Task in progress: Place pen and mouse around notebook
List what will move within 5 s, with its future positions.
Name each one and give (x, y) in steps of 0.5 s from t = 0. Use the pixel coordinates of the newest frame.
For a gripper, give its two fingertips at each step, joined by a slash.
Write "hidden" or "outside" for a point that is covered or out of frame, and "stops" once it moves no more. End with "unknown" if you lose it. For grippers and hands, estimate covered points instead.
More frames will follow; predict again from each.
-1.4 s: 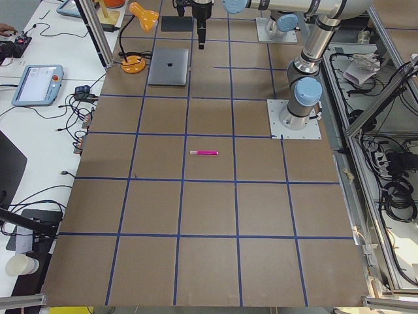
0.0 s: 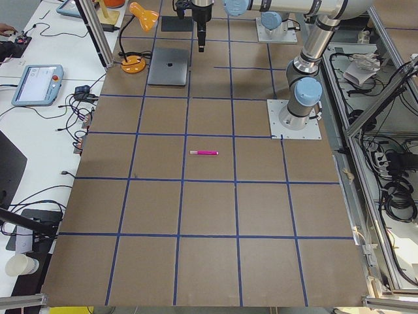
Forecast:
pink pen: (204, 152) (204, 152) (204, 152) (204, 152) (204, 152) (204, 151) (204, 145) (206, 137) (208, 131) (209, 126) (208, 120)
white computer mouse: hidden hidden hidden (206, 2) hidden hidden hidden (176, 8) (174, 21) (174, 24) (174, 24)
robot's left gripper: (201, 53)/(201, 40) (199, 91)/(199, 77) (197, 140)/(198, 125) (201, 157)/(202, 143) (203, 157)/(203, 148) (203, 154)/(203, 151) (204, 149)/(204, 146) (206, 137)/(205, 134) (208, 133)/(207, 130) (209, 129)/(208, 127) (207, 122)/(206, 120)
robot's right gripper: outside outside (203, 2)/outside (207, 6)/outside (207, 6)/outside (205, 2)/outside outside (175, 17)/(176, 12) (175, 25)/(175, 20) (175, 25)/(176, 17) (174, 10)/(175, 2)

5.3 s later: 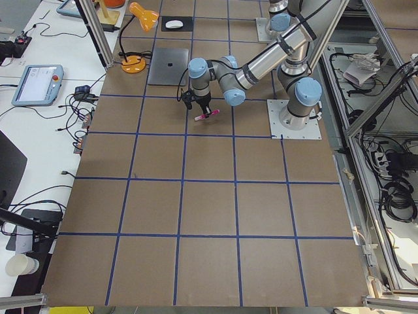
pink pen: (207, 115) (205, 93) (206, 73) (211, 66) stops
robot's left gripper: (207, 117)/(206, 115) (206, 98)/(204, 96) (207, 73)/(205, 72) (213, 66)/(210, 66) (216, 67)/(208, 66) (219, 62)/(208, 57) (213, 55)/(210, 46) (207, 52)/(206, 41) stops
robot's right gripper: (175, 1)/outside outside outside outside outside outside outside stops

